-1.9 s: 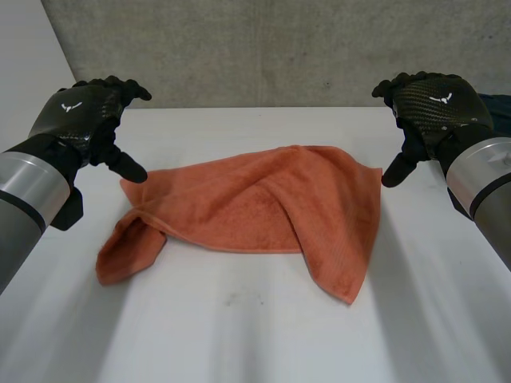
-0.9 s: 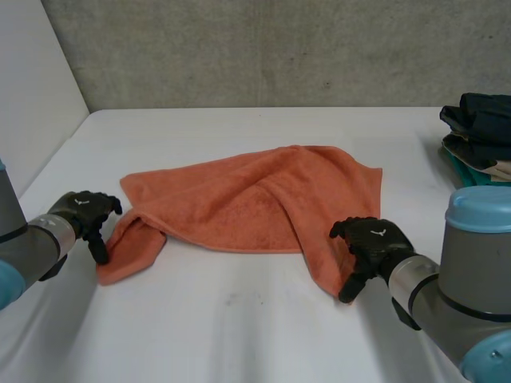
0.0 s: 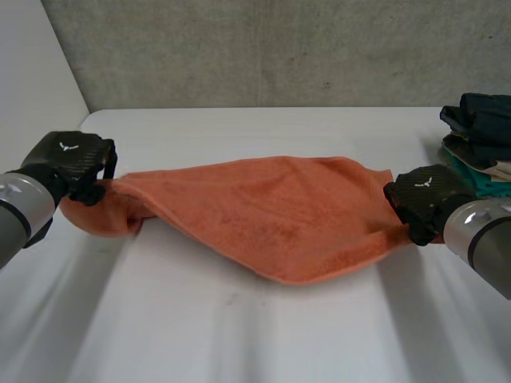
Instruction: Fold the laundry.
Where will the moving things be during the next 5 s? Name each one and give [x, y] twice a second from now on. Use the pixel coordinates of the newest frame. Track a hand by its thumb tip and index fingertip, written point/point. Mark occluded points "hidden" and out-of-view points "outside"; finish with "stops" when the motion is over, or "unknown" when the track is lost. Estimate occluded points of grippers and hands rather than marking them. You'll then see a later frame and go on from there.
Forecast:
orange towel: [257, 213] [252, 182] [240, 105] [279, 230] [275, 219] [189, 150] [156, 144] [148, 152] [233, 223] [267, 252] [269, 254]
left robot hand: [97, 195]/[109, 177] [110, 126]/[121, 110] [94, 113]/[104, 89] [102, 275]/[134, 237] [120, 214]/[146, 177] [85, 89]/[96, 59] outside outside [137, 148]/[153, 116] [133, 150]/[148, 119] [129, 160]/[144, 128]
right robot hand: [415, 239]/[397, 214] [399, 150]/[385, 128] [402, 118]/[389, 97] [441, 282]/[417, 257] [425, 217]/[406, 191] [399, 162]/[382, 99] [303, 198]/[273, 136] [259, 189]/[248, 164] [339, 236]/[314, 184] [384, 267]/[354, 216] [362, 265]/[344, 237]

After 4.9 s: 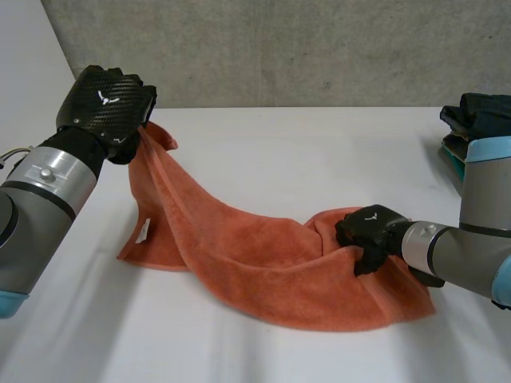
orange towel: [267, 254] [275, 257] [238, 132] [240, 141] [252, 180] [251, 179] [248, 176] [248, 177] [249, 179] [267, 251] [283, 206]
left robot hand: [129, 157]/[145, 124] [126, 173]/[141, 146] [83, 113]/[93, 87] [88, 174]/[104, 140] [106, 216]/[122, 182] [110, 201]/[119, 173] [110, 217]/[120, 189] [110, 225]/[120, 202] [109, 233]/[119, 214] [65, 315]/[105, 277] [137, 168]/[148, 142]
right robot hand: [359, 271]/[342, 243] [371, 242]/[354, 217] [387, 145]/[371, 119] [389, 196]/[372, 168] [377, 251]/[359, 214] [365, 238]/[350, 195] [368, 211]/[361, 191] [382, 208]/[375, 188] [396, 205]/[389, 186] [465, 331]/[433, 304] [428, 191]/[411, 163]

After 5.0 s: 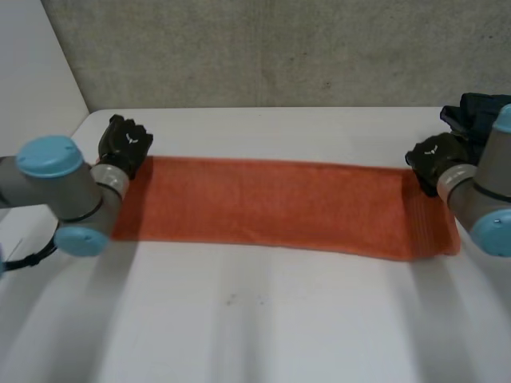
orange towel: [283, 206] [281, 209] [304, 215] [298, 216] [247, 212] [243, 219] [255, 224] [270, 236] [281, 245] [277, 246] [273, 242]
left robot hand: [137, 168]/[148, 142] [144, 179]/[161, 128] [132, 187]/[151, 122] [109, 187]/[122, 116] [124, 185]/[137, 111] [177, 198]/[199, 128] [202, 214]/[225, 147] [228, 221]/[250, 147] [250, 222]/[273, 141] [257, 198]/[294, 109] [260, 203]/[312, 117]
right robot hand: [428, 191]/[411, 163] [429, 237]/[408, 185] [470, 249]/[453, 204] [398, 226]/[375, 197] [250, 207]/[216, 165] [305, 232]/[283, 183] [336, 250]/[323, 215] [334, 239]/[319, 184] [329, 238]/[310, 166] [314, 277]/[285, 204] [302, 288]/[273, 225]

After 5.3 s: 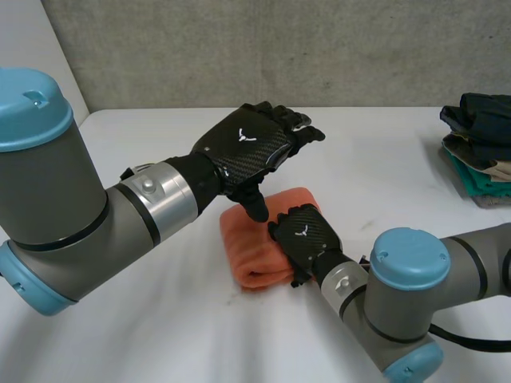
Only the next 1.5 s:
orange towel: [271, 238] [350, 193] [428, 148] [491, 112]
left robot hand: [261, 217]/[322, 136] [256, 214]/[314, 133] [251, 212]/[306, 130] [248, 210]/[299, 127]

